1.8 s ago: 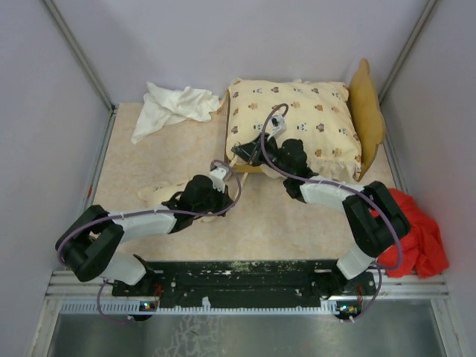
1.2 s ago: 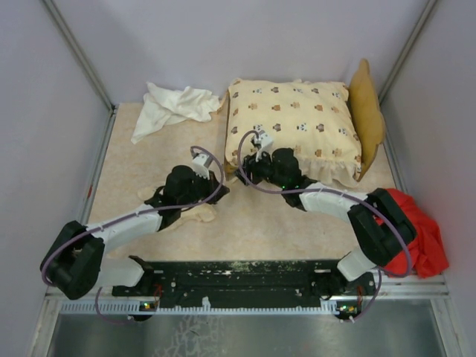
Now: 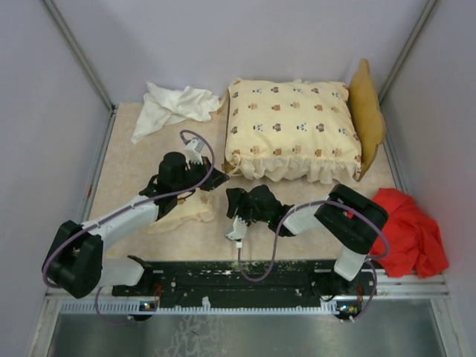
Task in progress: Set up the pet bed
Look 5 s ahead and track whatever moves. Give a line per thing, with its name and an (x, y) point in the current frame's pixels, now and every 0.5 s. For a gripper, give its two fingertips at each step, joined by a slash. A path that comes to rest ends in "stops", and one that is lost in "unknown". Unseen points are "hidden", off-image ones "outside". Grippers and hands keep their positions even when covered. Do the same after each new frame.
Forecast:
robot's left gripper: (228, 177)/(228, 177) (229, 176)/(229, 176) (229, 177)/(229, 177) (226, 181)/(226, 181) (223, 185)/(223, 185) (222, 189)/(222, 189) (222, 192)/(222, 192) (222, 194)/(222, 194) stops
robot's right gripper: (233, 197)/(226, 192) (226, 184)/(218, 180) (225, 182)/(225, 182) (227, 196)/(227, 196) (245, 183)/(245, 183) (253, 177)/(253, 177) (245, 174)/(245, 174) (240, 177)/(240, 177) (236, 171)/(236, 171) (229, 184)/(229, 184) (235, 174)/(235, 174)

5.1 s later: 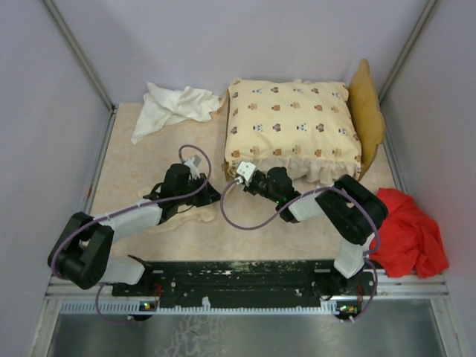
robot's left gripper: (221, 197)/(222, 196) (225, 164)/(230, 165) (234, 168)/(234, 168) (234, 168)/(235, 168) (222, 168)/(224, 167) (224, 171)/(226, 168) (228, 167)/(231, 164) (231, 165)/(232, 164) (229, 165)/(229, 165) (226, 162)/(226, 162) (220, 162)/(220, 162)
robot's right gripper: (236, 175)/(236, 174) (238, 174)/(238, 174) (242, 170)/(242, 170) (237, 169)/(237, 169) (237, 175)/(237, 175) (237, 175)/(237, 175) (236, 174)/(236, 174) (236, 173)/(236, 173) (238, 176)/(241, 171) (238, 188)/(246, 181) (232, 189)/(240, 186)

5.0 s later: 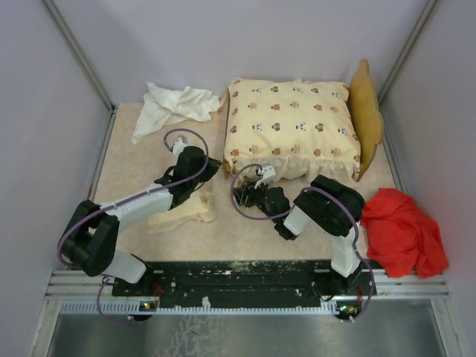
robot's right gripper: (232, 188)/(240, 185) (234, 180)/(243, 176) (228, 156)/(240, 150) (227, 163)/(240, 155) (234, 157)/(235, 156) (234, 157)/(234, 157) (230, 159)/(230, 159) stops

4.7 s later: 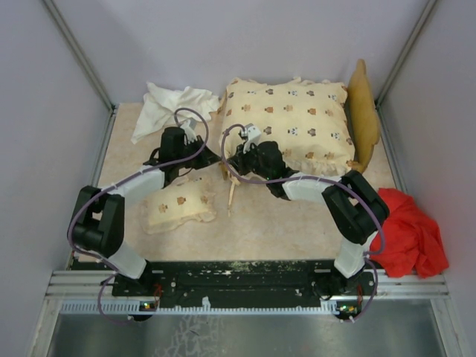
robot's left gripper: (221, 159)/(221, 159) (220, 160)/(223, 159) (222, 164)/(224, 162) (219, 176)/(221, 174) (223, 168)/(225, 165) (225, 168)/(226, 166) (226, 166)/(226, 166) (224, 162)/(224, 162) (220, 166)/(220, 166) (219, 167)/(219, 167) (205, 146)/(205, 146)
robot's right gripper: (228, 160)/(228, 160) (227, 160)/(228, 160) (226, 163)/(226, 163) (226, 161)/(226, 161) (225, 161)/(226, 161) (225, 161)/(225, 161) (226, 161)/(226, 161) (229, 181)/(238, 177) (222, 198)/(231, 196) (214, 192)/(221, 191) (229, 192)/(229, 192)

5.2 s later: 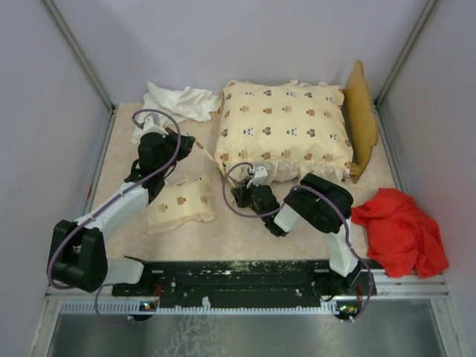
cream paw-print mattress: (285, 131) (285, 131) (284, 132) (283, 132) (283, 132) (283, 132) (283, 132) (282, 132) (281, 131) (276, 130) (273, 129)
wooden pet bed frame: (301, 129) (301, 129) (300, 129) (300, 129) (300, 129) (300, 129) (299, 129) (298, 129) (297, 129) (291, 129) (287, 130)
robot's left gripper: (192, 137)/(192, 137) (192, 128)/(192, 128) (191, 133)/(191, 133) (205, 180)/(211, 178) (200, 169)/(205, 167) (197, 162)/(204, 161) (201, 173)/(205, 172) (216, 168)/(223, 168) (216, 168)/(216, 168) (199, 155)/(202, 154) (196, 143)/(209, 143)
robot's right gripper: (233, 189)/(233, 189) (235, 185)/(236, 185) (235, 189)/(238, 188) (231, 193)/(242, 175) (235, 179)/(237, 171) (237, 163)/(237, 163) (226, 177)/(228, 174) (238, 172)/(246, 167) (284, 146)/(310, 144) (316, 153)/(332, 153) (349, 140)/(373, 144)

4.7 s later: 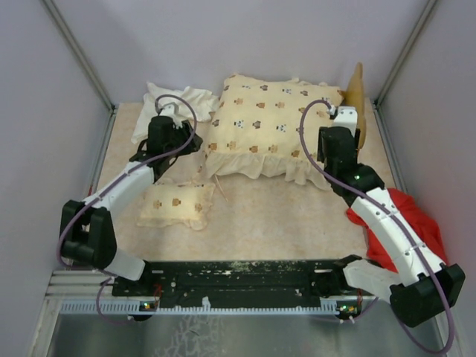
cream paw-print mattress: (273, 129) (273, 129) (267, 131) (257, 135) (257, 135) (257, 134) (257, 133) stops
wooden pet bed frame: (289, 129) (286, 130) (279, 132) (270, 136) stops
robot's left gripper: (192, 142)/(202, 140) (216, 156)/(227, 159) (240, 165)/(248, 169) (271, 189)/(280, 195) (292, 189)/(301, 194) (294, 186)/(294, 186) (286, 152)/(286, 152) (279, 146)/(279, 146) (276, 144)/(276, 144) stops
robot's right gripper: (330, 145)/(346, 146) (356, 130)/(376, 133) (340, 144)/(346, 144) (330, 153)/(345, 155) (334, 153)/(353, 156) (327, 160)/(344, 161) (306, 179)/(315, 176) (288, 182)/(295, 179) (289, 179)/(291, 178) (298, 163)/(298, 163) (305, 145)/(305, 145)

